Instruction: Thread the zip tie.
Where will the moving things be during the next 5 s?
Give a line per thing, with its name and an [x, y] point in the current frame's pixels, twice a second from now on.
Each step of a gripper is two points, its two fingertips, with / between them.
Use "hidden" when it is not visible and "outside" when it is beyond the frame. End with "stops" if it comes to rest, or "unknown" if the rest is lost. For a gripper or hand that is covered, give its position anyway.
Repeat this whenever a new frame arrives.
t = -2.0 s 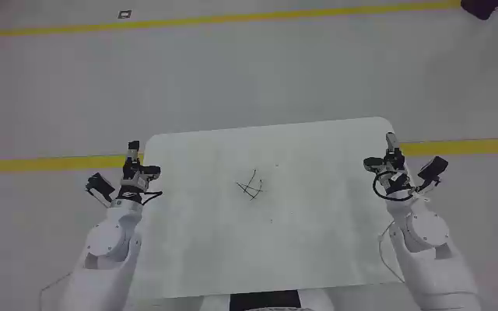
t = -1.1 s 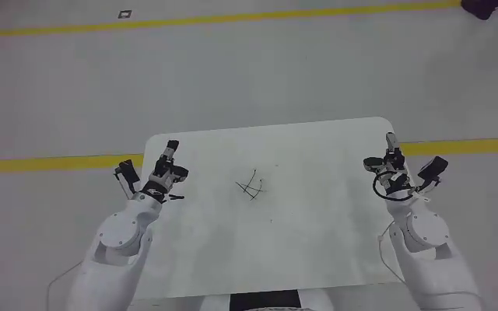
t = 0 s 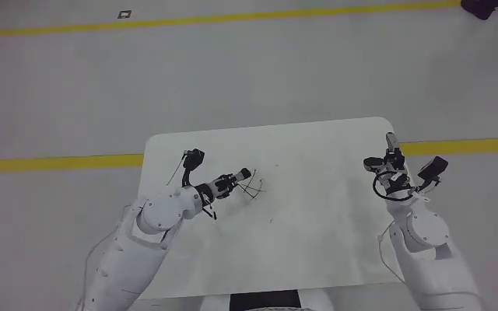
robot's left gripper: [223, 186]/[248, 171] [224, 181]/[255, 174] [223, 178]/[260, 180] [218, 170]/[258, 183] [223, 168]/[262, 187] [230, 166]/[266, 191] [236, 169]/[271, 192] [233, 169]/[267, 193] [233, 168]/[267, 192] [240, 171]/[266, 190] [245, 174]/[262, 188]

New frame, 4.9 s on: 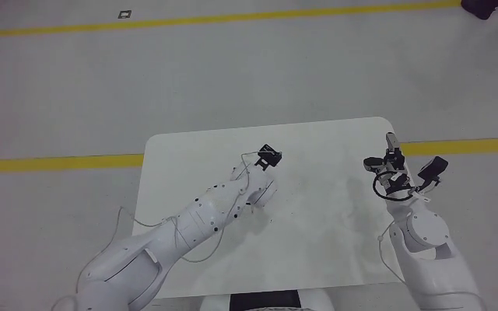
robot's left gripper: [244, 175]/[262, 189] [246, 174]/[260, 186] [247, 177]/[257, 185] [247, 177]/[257, 185] [247, 176]/[256, 183] [247, 176]/[254, 181] [249, 179]/[250, 180] [252, 174]/[252, 174] [248, 172]/[249, 173] [241, 170]/[242, 170] [237, 167]/[237, 167]

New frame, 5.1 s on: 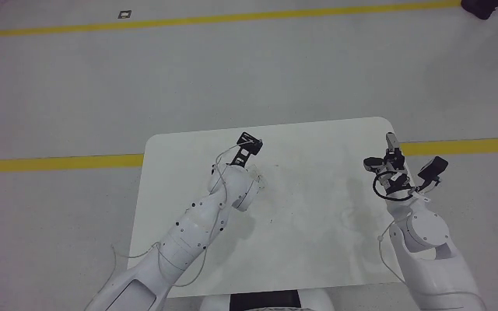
black zip tie: hidden hidden [244, 182] [247, 189] [247, 198] [240, 213] [235, 219] [230, 226] stops
robot's left gripper: [237, 167]/[237, 168] [236, 163]/[236, 163] [243, 180]/[243, 180] [248, 186]/[248, 186] [248, 195]/[248, 195] [243, 210]/[243, 210] [234, 220]/[234, 220] stops
robot's right gripper: [392, 131]/[370, 159] [392, 131]/[370, 159] [392, 131]/[370, 159] [392, 131]/[370, 159] [392, 131]/[370, 159] [392, 131]/[370, 159] [392, 131]/[370, 159] [392, 131]/[370, 159] [356, 141]/[344, 167] [333, 145]/[325, 169] [300, 160]/[299, 183]

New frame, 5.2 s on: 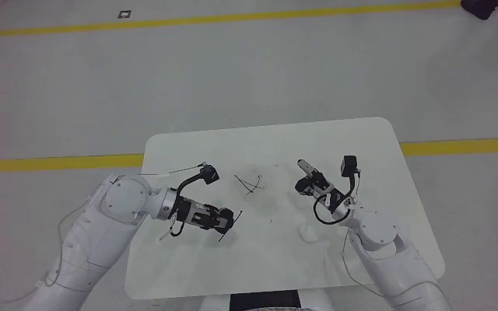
robot's right gripper: [300, 160]/[299, 183] [278, 174]/[281, 195] [273, 181]/[276, 201] [267, 190]/[266, 212] [259, 190]/[259, 212] [252, 196]/[251, 218] [251, 199]/[248, 221] [249, 199]/[247, 222] [242, 212]/[242, 223] [240, 218]/[240, 222] [241, 221]/[241, 221]

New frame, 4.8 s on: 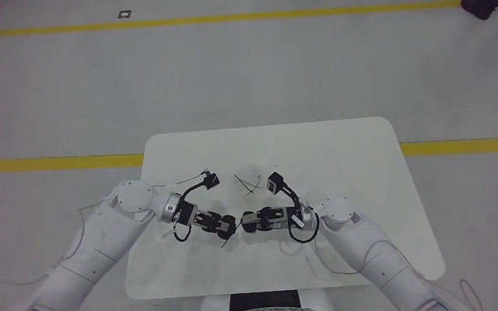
black zip tie: [233, 232] [233, 232] [239, 221] [243, 211] [244, 204] [245, 198] [243, 194] [241, 196] [241, 195] [241, 197] [241, 200]
robot's left gripper: [235, 230]/[236, 230] [235, 230]/[236, 230] [230, 228]/[236, 231] [226, 226]/[234, 230] [230, 216]/[234, 212] [235, 214]/[237, 207] [235, 211]/[232, 200] [238, 210]/[235, 196] [239, 211]/[237, 196] [239, 207]/[237, 193] [243, 203]/[242, 198]
robot's right gripper: [241, 220]/[241, 222] [241, 221]/[241, 221] [245, 212]/[245, 213] [249, 206]/[249, 206] [256, 192]/[256, 193] [256, 188]/[255, 188] [257, 186]/[257, 186] [249, 192]/[249, 192] [247, 191]/[247, 192] [245, 194]/[245, 195] [247, 198]/[247, 198]

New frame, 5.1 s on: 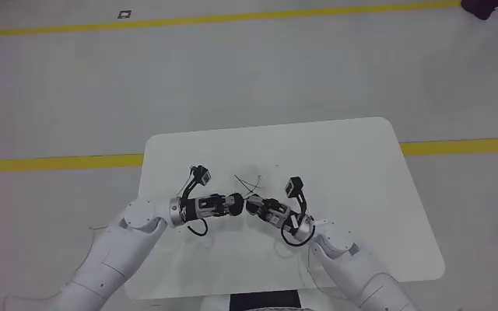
black zip tie: [241, 201] [241, 202] [238, 205] [235, 208] [230, 212] [223, 222] stops
robot's left gripper: [243, 203]/[243, 199] [243, 203]/[243, 200] [243, 202]/[243, 202] [238, 208]/[238, 208] [233, 212]/[233, 212] [227, 222]/[227, 222] stops
robot's right gripper: [247, 198]/[247, 198] [246, 200]/[246, 201] [245, 201]/[245, 202] [259, 194]/[251, 212] [263, 195]/[251, 222] [255, 200]/[247, 226] [250, 209]/[244, 228] [245, 208]/[242, 225] [236, 215]/[235, 219] [233, 219]/[233, 222] [232, 222]/[232, 222]

